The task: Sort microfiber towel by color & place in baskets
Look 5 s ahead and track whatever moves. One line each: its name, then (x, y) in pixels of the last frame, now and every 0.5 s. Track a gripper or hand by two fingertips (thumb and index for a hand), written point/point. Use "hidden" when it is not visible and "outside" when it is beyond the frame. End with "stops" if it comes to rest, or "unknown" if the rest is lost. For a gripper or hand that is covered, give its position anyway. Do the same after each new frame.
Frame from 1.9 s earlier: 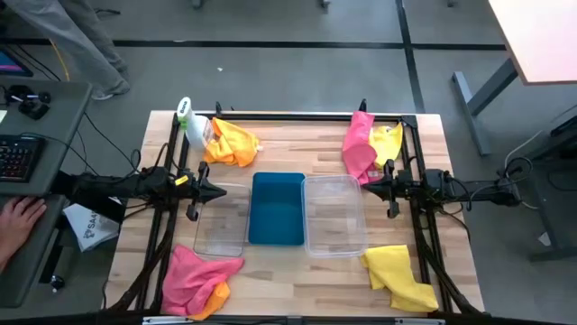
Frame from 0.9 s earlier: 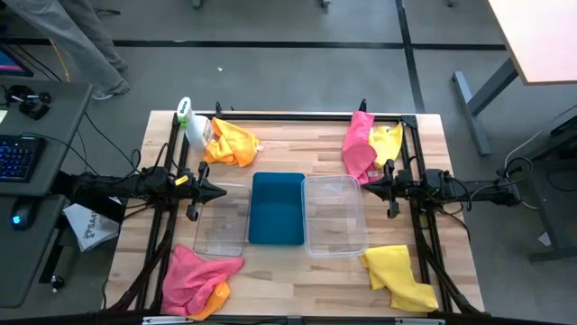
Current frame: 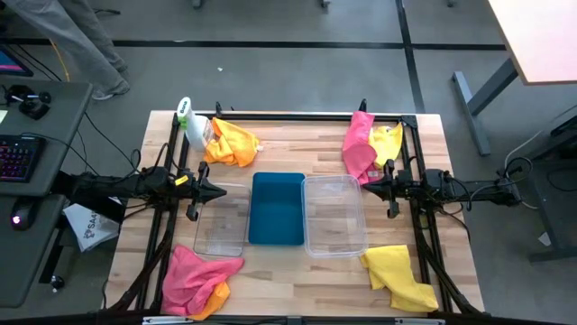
orange microfiber towel: (231, 144) (231, 144) (231, 144) (231, 144) (231, 144) (231, 144) (230, 144) (241, 141) (260, 164) (271, 190) (274, 206)
robot's left gripper: (226, 194)/(226, 194) (226, 194)/(226, 194) (220, 186)/(220, 186) (222, 139)/(222, 139) (253, 138)/(255, 139) (241, 135)/(250, 142) (234, 145)/(242, 152) (246, 145)/(246, 145) (262, 144)/(262, 144) (279, 179)/(279, 179) (275, 199)/(275, 201)

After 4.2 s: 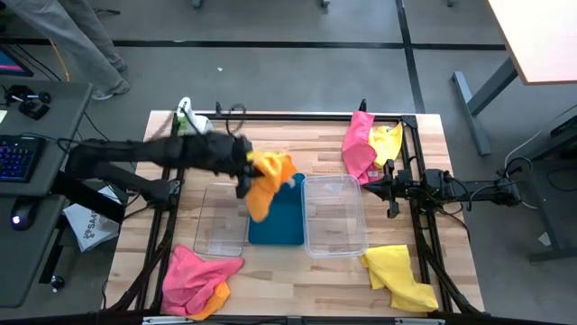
orange microfiber towel: (269, 181) (272, 196) (275, 212) (277, 219) stops
yellow microfiber towel: (383, 144) (383, 144) (383, 144) (383, 144) (383, 144) (383, 144) (383, 144) (383, 146) (393, 117) (353, 105) (309, 159)
robot's left gripper: (269, 173)/(269, 173) (275, 192)/(275, 192) (275, 203)/(275, 209) (274, 161)/(275, 173) (275, 131)/(278, 141) (272, 128)/(276, 136) (240, 117)/(245, 126) (233, 121)/(239, 129) (226, 93)/(229, 103) (234, 90)/(239, 100) (234, 91)/(240, 101)
robot's right gripper: (363, 186)/(363, 186) (363, 186)/(363, 186) (363, 186)/(363, 186) (363, 186)/(363, 186) (392, 142)/(392, 142) (373, 138)/(376, 138) (384, 148)/(396, 154) (381, 154)/(392, 159) (392, 132)/(392, 132) (364, 98)/(364, 98) (308, 153)/(308, 153)

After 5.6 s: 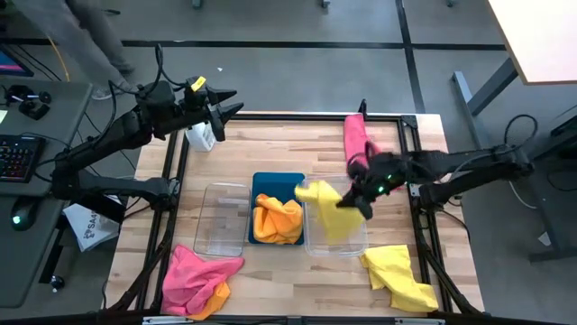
yellow microfiber towel: (332, 209) (334, 221) (328, 223) stops
yellow microfiber towel: (398, 278) (398, 278) (398, 278) (398, 278) (398, 278) (388, 214) (357, 174) (342, 181) (333, 197) (328, 207) (329, 206)
robot's left gripper: (237, 93)/(243, 104) (245, 96)/(251, 106) (253, 102)/(259, 112) (252, 101)/(258, 112) (250, 99)/(257, 109) (247, 78)/(255, 90) (248, 84)/(255, 95) (244, 78)/(249, 90) (225, 93)/(229, 106) (235, 117)/(237, 128) (254, 198)/(252, 208)
robot's right gripper: (337, 206)/(337, 206) (346, 223)/(348, 216) (390, 246)/(393, 232) (396, 264)/(397, 250) (392, 258)/(392, 249) (409, 214)/(409, 214) (373, 161)/(373, 161) (344, 210)/(344, 210) (339, 224)/(339, 224) (337, 232)/(340, 220) (337, 208)/(340, 190)

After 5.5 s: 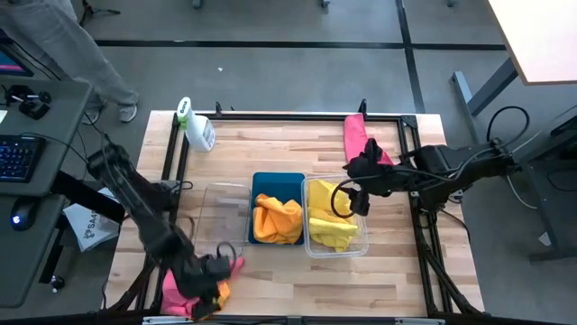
orange microfiber towel: (206, 297) (209, 296) (214, 292) (232, 278) (250, 264) (264, 251) (277, 224) (280, 211) stops
pink microfiber towel: (195, 279) (195, 278) (200, 277) (221, 274) (242, 271) (254, 271) stops
passerby's left hand: outside outside outside outside outside (473, 46)/(476, 55) outside (519, 270)/(528, 288) outside outside outside
robot's left gripper: (219, 297)/(220, 309) (214, 292)/(212, 306) (228, 285)/(222, 298) (223, 284)/(218, 293) (248, 281)/(248, 281) (255, 249)/(255, 249) (277, 202)/(277, 202) (276, 193)/(276, 193) (283, 194)/(283, 197) (277, 203)/(281, 217) (229, 274)/(237, 285)
robot's right gripper: (338, 188)/(344, 169) (329, 185)/(338, 171) (323, 192)/(331, 178) (323, 196)/(330, 181) (323, 196)/(330, 180) (322, 197)/(329, 181) (321, 195)/(327, 179) (321, 195)/(327, 179) stops

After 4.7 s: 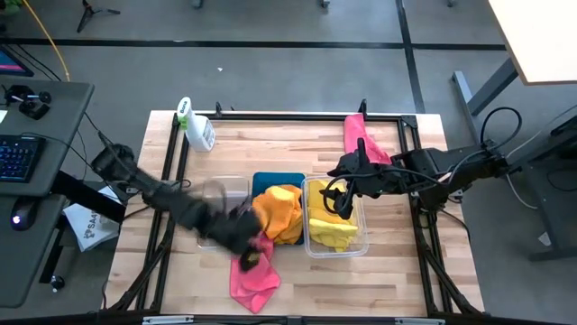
pink microfiber towel: (254, 274) (254, 274) (254, 274) (250, 281) (249, 217) (224, 201) (224, 209) stops
robot's left gripper: (260, 236)/(265, 249) (231, 278)/(240, 287) (244, 270)/(254, 278) (239, 294)/(239, 295) (229, 197)/(229, 197) (221, 200)/(221, 200) (233, 211)/(233, 211) (227, 204)/(227, 204) (223, 212)/(223, 217) (225, 222)/(224, 232) (222, 196)/(221, 207)
robot's right gripper: (321, 191)/(328, 175) (322, 189)/(330, 172) (322, 188)/(330, 172) (323, 186)/(331, 169) (323, 182)/(332, 165) (324, 178)/(333, 162) (324, 176)/(334, 161) stops

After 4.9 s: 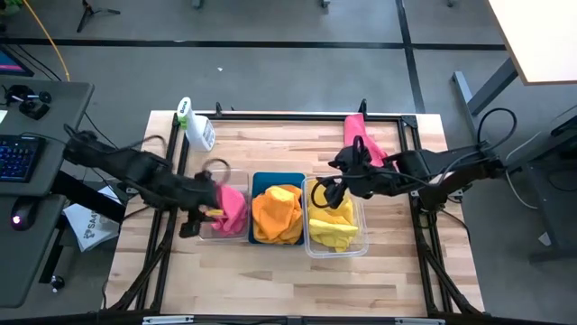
pink microfiber towel: (369, 157) (369, 157) (369, 157) (369, 157) (367, 158) (363, 155) (337, 84) (276, 138) (271, 141) (269, 141) (269, 146)
robot's left gripper: (219, 210)/(218, 221) (232, 180)/(232, 191) (240, 164)/(244, 171) (240, 142)/(244, 149) (240, 144)/(243, 152) (223, 123)/(227, 132) (219, 115)/(224, 123) (217, 109)/(222, 117) (237, 129)/(239, 136) (258, 137)/(258, 144) (262, 141)/(260, 149)
robot's right gripper: (317, 178)/(329, 165) (351, 149)/(368, 144) (356, 128)/(370, 124) (363, 141)/(376, 142) (355, 151)/(369, 151) (357, 144)/(358, 144) (338, 79)/(338, 79) (277, 126)/(277, 126) (271, 121)/(271, 121) (269, 130)/(269, 130) (269, 134)/(269, 134)

